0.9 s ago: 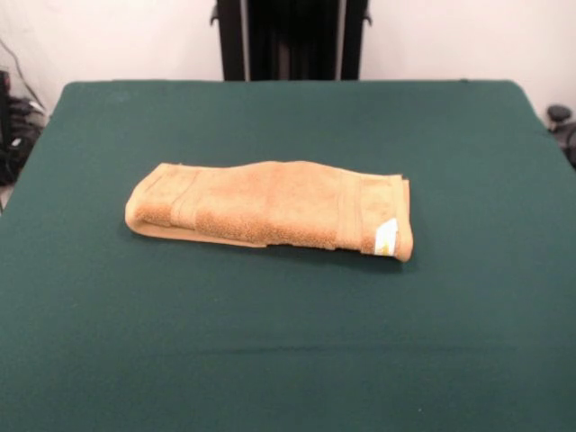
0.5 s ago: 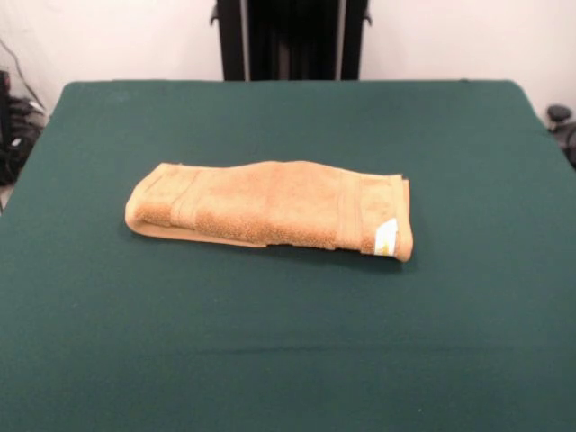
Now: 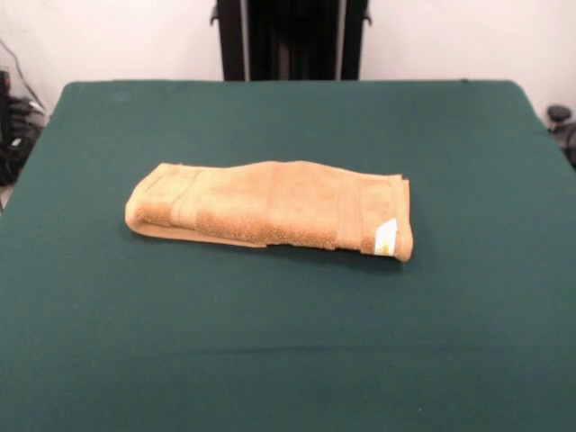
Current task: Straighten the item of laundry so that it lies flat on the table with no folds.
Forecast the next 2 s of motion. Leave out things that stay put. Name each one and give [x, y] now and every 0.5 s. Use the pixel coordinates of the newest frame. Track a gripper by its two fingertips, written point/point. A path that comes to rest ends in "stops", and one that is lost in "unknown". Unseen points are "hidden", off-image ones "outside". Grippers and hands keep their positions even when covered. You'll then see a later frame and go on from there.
gripper: outside outside [549, 98]/[497, 99] [534, 175]/[486, 176] [551, 236]/[506, 237]

